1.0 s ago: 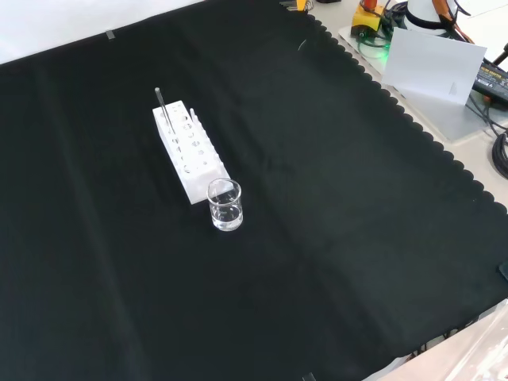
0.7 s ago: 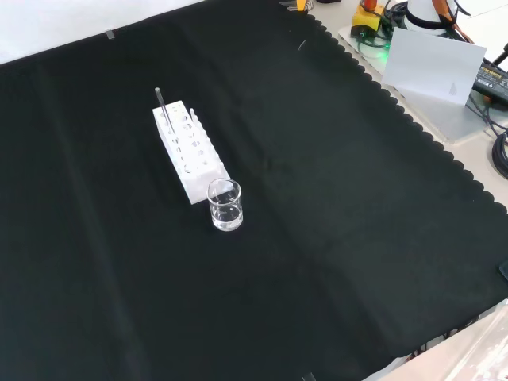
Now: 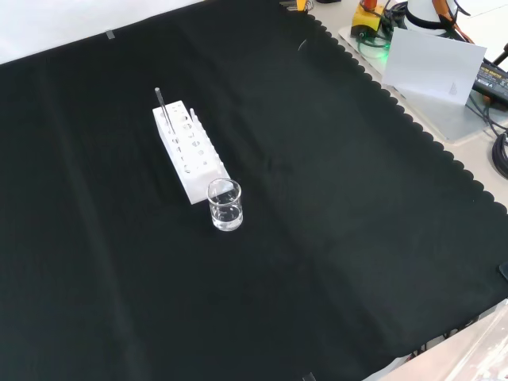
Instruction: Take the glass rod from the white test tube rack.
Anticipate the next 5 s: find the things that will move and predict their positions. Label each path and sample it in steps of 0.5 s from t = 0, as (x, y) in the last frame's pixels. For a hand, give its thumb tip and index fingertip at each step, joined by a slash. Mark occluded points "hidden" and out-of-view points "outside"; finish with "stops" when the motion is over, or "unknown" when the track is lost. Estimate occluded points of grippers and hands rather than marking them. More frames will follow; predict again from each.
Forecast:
white robot hand: outside outside outside outside outside outside (187, 28)/(125, 10) (172, 53)/(109, 36) (162, 74)/(98, 59) (168, 84)/(106, 72) (171, 92)/(112, 84)

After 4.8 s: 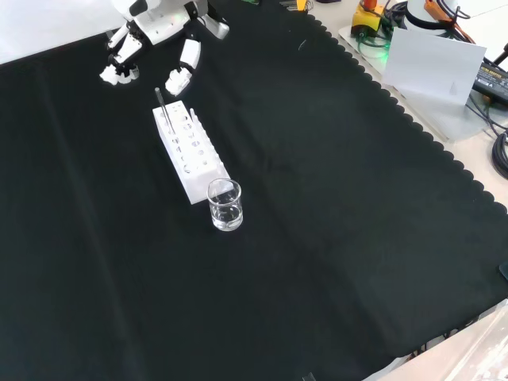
glass rod: (171, 125) (171, 125) (171, 125) (171, 125) (170, 125) (170, 125) (170, 125) (170, 123) (168, 110) (167, 97) (166, 89)
white robot hand: (171, 90)/(110, 80) (170, 95)/(114, 89) (170, 100)/(120, 98) (171, 106)/(132, 104) (169, 107)/(143, 106) (164, 104)/(144, 106) (163, 104)/(149, 105) (163, 101)/(153, 101) (166, 88)/(156, 88) (169, 75)/(159, 75) (171, 67)/(160, 67)

